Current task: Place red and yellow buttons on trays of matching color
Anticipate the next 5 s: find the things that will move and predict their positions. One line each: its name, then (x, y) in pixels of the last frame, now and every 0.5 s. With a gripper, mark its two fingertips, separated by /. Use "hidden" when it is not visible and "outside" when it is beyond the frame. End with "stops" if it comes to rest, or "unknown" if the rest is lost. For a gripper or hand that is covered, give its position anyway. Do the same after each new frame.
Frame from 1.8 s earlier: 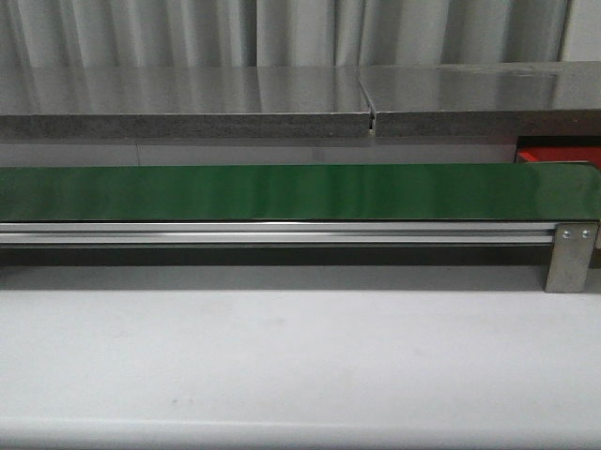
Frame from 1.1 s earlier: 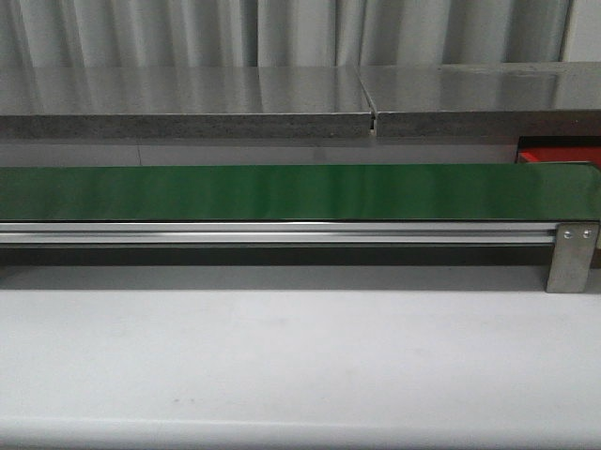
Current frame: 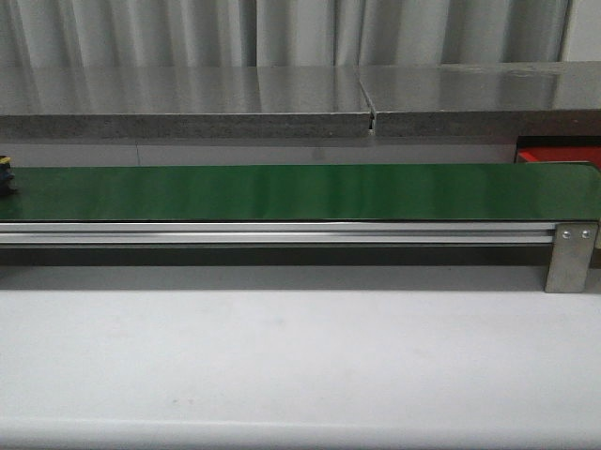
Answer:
red push button: (2, 171) (10, 165) (20, 159) (37, 159) (55, 159) (71, 159) (90, 159) (109, 159) (127, 159) (146, 159) (164, 159)

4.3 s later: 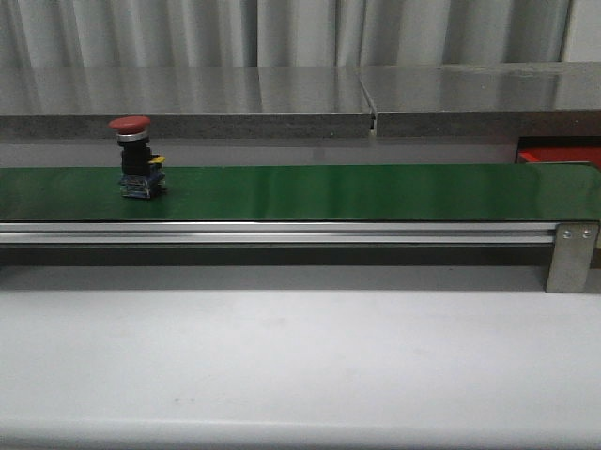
red push button: (138, 159) (157, 159) (176, 159) (194, 159) (212, 159) (231, 159) (250, 159) (269, 158) (287, 158) (305, 158) (324, 158)
yellow push button: hidden hidden hidden (2, 172) (9, 170) (21, 166) (33, 162) (49, 160) (67, 160) (85, 160) (104, 160)
robot's right gripper: outside outside outside outside outside outside outside (355, 100)/(391, 98) (305, 112)/(339, 108) (305, 123)/(339, 115) (308, 137)/(340, 126)

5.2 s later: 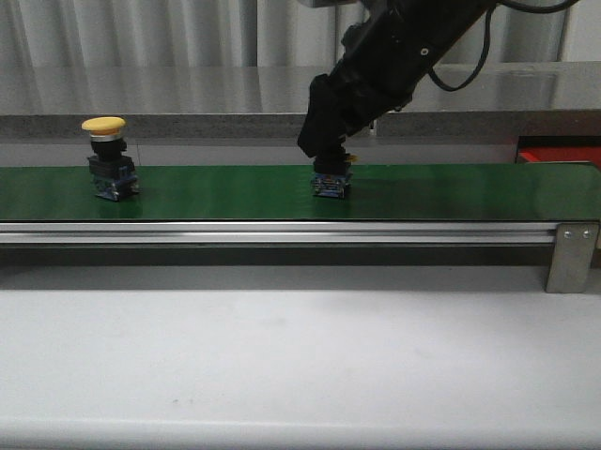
red push button: (332, 158) (379, 128) (470, 53) hidden hidden hidden hidden hidden hidden hidden hidden
yellow push button: (111, 160) (128, 160) (146, 160) (165, 160) (184, 160) (202, 160) (222, 159) (240, 159) (258, 159) (279, 159) (301, 159)
robot's right gripper: (308, 135)/(341, 124) (320, 134)/(341, 126) (442, 23)/(465, 19) outside outside outside outside outside outside (459, 36)/(483, 29) (357, 104)/(375, 93)

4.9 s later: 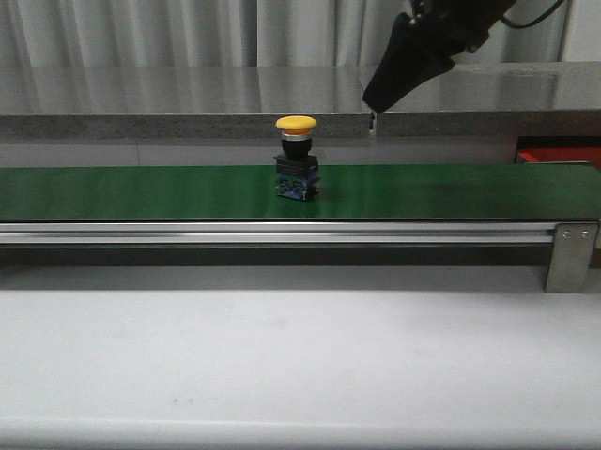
yellow push button: (297, 159) (317, 159) (338, 159) (358, 156) (496, 97) hidden hidden hidden hidden hidden hidden
robot's right gripper: (372, 89)/(390, 78) (334, 134)/(353, 121) (325, 141)/(346, 129) (333, 138)/(347, 129) (446, 45)/(459, 42) outside outside outside outside outside outside

